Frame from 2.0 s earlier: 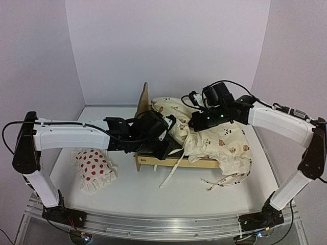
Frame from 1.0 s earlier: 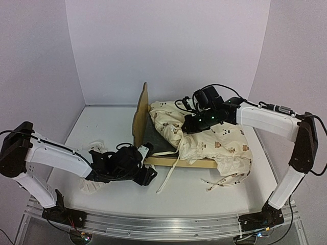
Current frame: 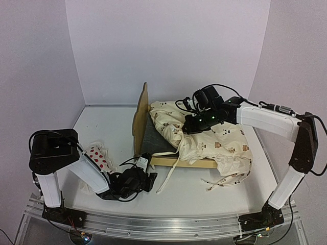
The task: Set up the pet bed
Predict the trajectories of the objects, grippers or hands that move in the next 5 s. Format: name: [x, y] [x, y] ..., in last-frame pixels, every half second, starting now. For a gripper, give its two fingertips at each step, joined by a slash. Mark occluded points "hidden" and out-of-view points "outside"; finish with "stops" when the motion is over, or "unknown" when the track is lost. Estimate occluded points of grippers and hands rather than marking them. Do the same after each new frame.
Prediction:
cream bear-print cushion: [204, 134] [204, 134] [204, 134] [204, 134] [203, 134] [201, 135] [200, 135] [199, 135] stops
robot's left gripper: [147, 171]/[157, 174] [152, 169]/[160, 171] [158, 166]/[158, 166] [156, 168]/[157, 169] [154, 177]/[154, 177] [148, 186]/[148, 186] [138, 175]/[145, 179] [151, 177]/[161, 182] [147, 177]/[157, 182] [153, 178]/[153, 178] [140, 190]/[140, 190]
robot's right gripper: [184, 129]/[184, 129] [184, 130]/[184, 130] [183, 132]/[183, 132] [183, 133]/[183, 133] [179, 132]/[179, 132] [173, 134]/[173, 134] [167, 133]/[171, 133] [170, 128]/[177, 128] [176, 129]/[183, 129] [179, 133]/[186, 133] [184, 140]/[191, 139]

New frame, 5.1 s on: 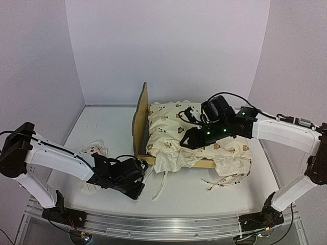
robot's left gripper: [139, 191]/[139, 191] [148, 191]/[148, 191] [162, 197]/[168, 200] [157, 190]/[167, 197] [150, 198]/[157, 205] [156, 201]/[156, 202] [149, 203]/[149, 203] [149, 202]/[149, 202] stops
robot's right gripper: [181, 145]/[188, 143] [176, 172]/[182, 168] [183, 169]/[189, 165] [184, 168]/[190, 165] [186, 168]/[193, 164] [188, 168]/[194, 165] [184, 170]/[189, 169] [166, 181]/[173, 179] [163, 173]/[172, 173] [161, 171]/[170, 171] [165, 167]/[169, 167]

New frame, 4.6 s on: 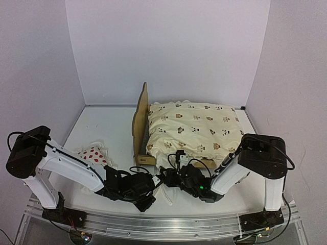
robot's left gripper: [151, 201]/[151, 201] [151, 201]/[152, 201] [146, 195]/[147, 195] [148, 183]/[148, 183] [159, 177]/[159, 177] [165, 175]/[165, 175] [167, 172]/[167, 172] stops
robot's right gripper: [161, 170]/[169, 170] [166, 167]/[167, 167] [166, 169]/[166, 169] [166, 172]/[166, 172] [166, 172]/[166, 172] [168, 173]/[168, 173] [170, 179]/[174, 177] [179, 174]/[182, 173] [173, 170]/[175, 169] [169, 173]/[172, 170] [167, 170]/[170, 167]

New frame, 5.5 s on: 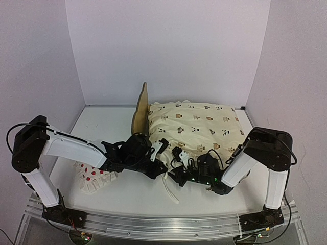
robot's left gripper: [166, 170]/[166, 170] [166, 169]/[166, 169] [166, 168]/[167, 169] [157, 166]/[166, 170] [159, 181]/[167, 186] [165, 180]/[173, 185] [167, 181]/[175, 185] [171, 182]/[177, 186] [174, 186]/[174, 186] [163, 185]/[163, 185] [154, 182]/[154, 183]
robot's right gripper: [164, 169]/[167, 166] [164, 166]/[165, 164] [165, 163]/[165, 163] [169, 163]/[169, 163] [173, 164]/[173, 164] [170, 162]/[170, 162] [168, 157]/[168, 157] [168, 158]/[168, 158] [169, 160]/[169, 160] [173, 164]/[173, 164] [176, 166]/[176, 166]

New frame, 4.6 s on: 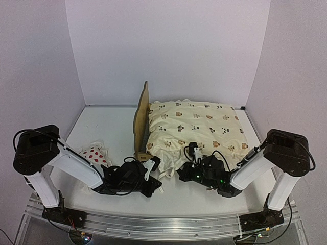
cream bear-print cushion: [197, 135] [197, 135] [195, 135] [193, 134] [190, 132] [187, 130] [187, 129] [188, 129] [188, 129] [188, 130] [185, 132]
wooden pet bed frame: [187, 133] [187, 133] [185, 132] [183, 131] [181, 130] [178, 128] [179, 127] [179, 127] [179, 127] [179, 127] [176, 129]
robot's left gripper: [161, 184]/[161, 184] [152, 182]/[152, 182] [141, 180]/[141, 180] [135, 168]/[136, 168] [129, 159]/[130, 159] [123, 161]/[123, 161] [115, 155]/[116, 155] [109, 151]/[113, 151] [106, 137]/[122, 137] [113, 127]/[132, 130] [125, 128]/[131, 129]
robot's right gripper: [174, 164]/[174, 164] [177, 166]/[177, 166] [193, 165]/[193, 165] [208, 162]/[208, 162] [197, 164]/[201, 163] [195, 155]/[204, 152] [209, 154]/[217, 152] [211, 154]/[220, 153] [202, 149]/[215, 147] [217, 134]/[237, 133] [224, 139]/[239, 139]

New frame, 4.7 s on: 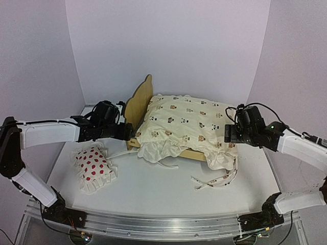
cream bear-print cushion: [188, 130] [183, 133] [178, 137] [175, 139] [175, 139] [175, 139] [175, 139] [174, 139] [174, 138] [169, 133] [168, 132]
wooden pet bed frame: [179, 127] [173, 131] [168, 135] [165, 137] stops
robot's left gripper: [117, 128]/[133, 131] [126, 128]/[127, 128] [114, 135]/[116, 135] [98, 138]/[113, 138] [78, 113]/[99, 108] [164, 111]/[186, 123] [204, 144]/[217, 161] [208, 148]/[217, 162] [205, 156]/[205, 156] [195, 123]/[196, 123] [191, 121]/[191, 121]
robot's right gripper: [226, 132]/[245, 132] [221, 142]/[230, 143] [210, 151]/[218, 152] [206, 153]/[217, 153] [209, 139]/[227, 138] [223, 138]/[243, 138] [235, 140]/[256, 141] [241, 139]/[261, 140] [236, 145]/[251, 144] [218, 155]/[223, 154] [207, 156]/[212, 154]

